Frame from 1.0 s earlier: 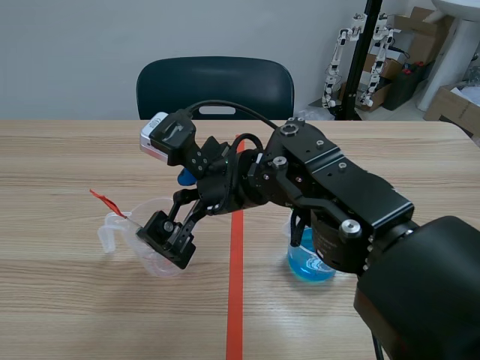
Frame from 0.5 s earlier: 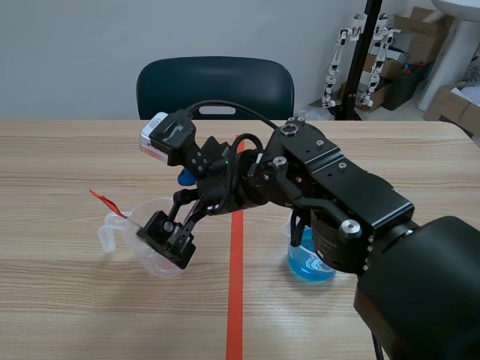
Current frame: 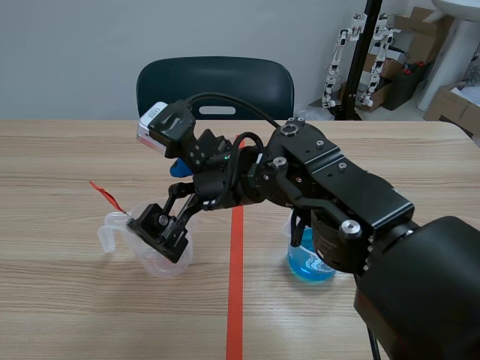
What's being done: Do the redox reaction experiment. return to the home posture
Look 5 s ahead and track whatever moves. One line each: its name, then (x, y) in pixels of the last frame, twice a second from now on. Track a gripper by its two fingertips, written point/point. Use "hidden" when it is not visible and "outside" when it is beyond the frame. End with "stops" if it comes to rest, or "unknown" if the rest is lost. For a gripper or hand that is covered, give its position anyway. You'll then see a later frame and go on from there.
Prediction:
metal strip with red tag: (136, 220) (143, 214) (127, 246) stops
robot's left gripper: outside outside (12, 257)/(110, 311) (4, 157)/(107, 201) (9, 134)/(104, 174) (10, 135)/(104, 177) (9, 136)/(103, 178) (8, 136)/(103, 177) stops
robot's right gripper: (134, 220)/(174, 171) (132, 191)/(171, 131) (181, 211)/(217, 135) (238, 158)/(283, 86) (304, 100)/(360, 33) (371, 37)/outside (383, 87)/(473, 10) (407, 104)/outside (395, 148)/outside (384, 150)/(470, 61) (385, 155)/(467, 71)

